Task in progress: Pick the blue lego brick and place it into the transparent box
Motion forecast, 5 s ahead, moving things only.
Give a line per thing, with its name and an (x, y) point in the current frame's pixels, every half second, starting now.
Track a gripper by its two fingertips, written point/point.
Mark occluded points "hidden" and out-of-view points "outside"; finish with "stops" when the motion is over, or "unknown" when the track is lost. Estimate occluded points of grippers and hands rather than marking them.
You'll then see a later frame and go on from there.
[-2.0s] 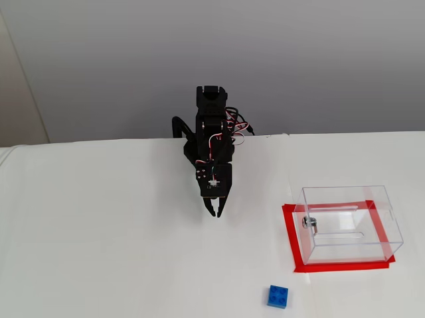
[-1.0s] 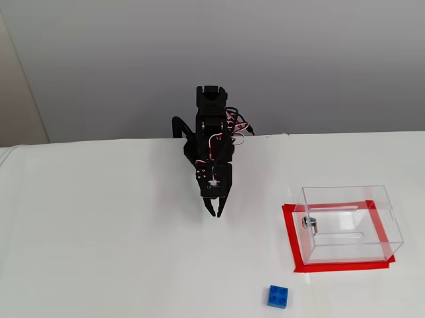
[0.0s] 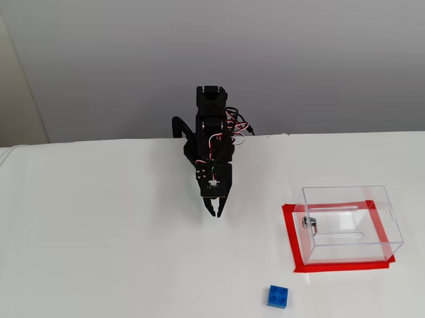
black robot gripper: (214, 216)/(218, 217) (214, 216)/(218, 217) (214, 216)/(218, 217) (215, 216)/(219, 217) (215, 216)/(219, 217) (215, 216)/(220, 217) (217, 214)/(222, 215) (221, 209)/(226, 209) (226, 203)/(230, 204) (238, 206)/(243, 207) (254, 215)/(260, 215)

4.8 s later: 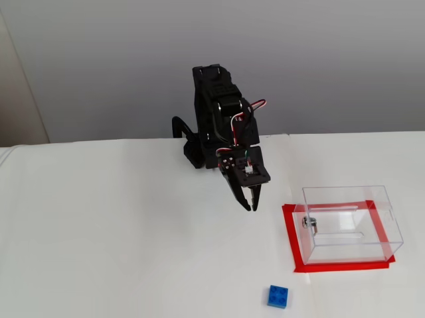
black robot gripper: (250, 210)/(255, 211) (262, 223)/(267, 223) (266, 238)/(275, 239) (268, 253)/(282, 255) (263, 268)/(284, 271) (263, 275)/(290, 280) (264, 285)/(294, 290) (265, 290)/(294, 295) (265, 293)/(293, 299) (266, 295)/(292, 302) (271, 296)/(291, 302)

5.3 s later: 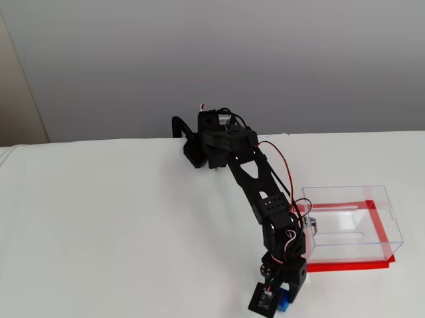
blue lego brick: (280, 299) (281, 300) (287, 296) (290, 274) (289, 239) (309, 215) (346, 202) (364, 201) (371, 205) (362, 218) (355, 225)
black robot gripper: (271, 295)/(290, 303) (272, 296)/(292, 303) (277, 295)/(299, 297) (279, 275)/(304, 274) (277, 242)/(302, 239) (298, 220)/(322, 213) (335, 211)/(356, 198) (354, 210)/(372, 196) (362, 211)/(381, 195) (355, 214)/(381, 195) (356, 213)/(381, 195)

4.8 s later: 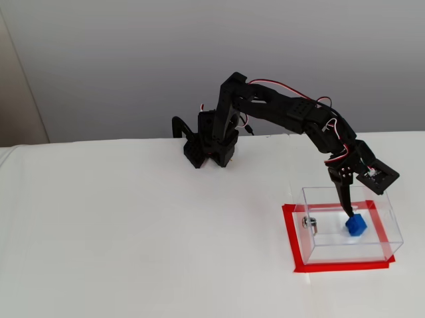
black robot gripper: (351, 216)/(381, 195) (363, 208)/(380, 196) (374, 200)/(379, 198) (358, 199)/(363, 196) (293, 202)/(298, 201) (242, 205)/(247, 205) (221, 208)/(225, 209) (219, 215)/(224, 216) (218, 217)/(222, 218) stops

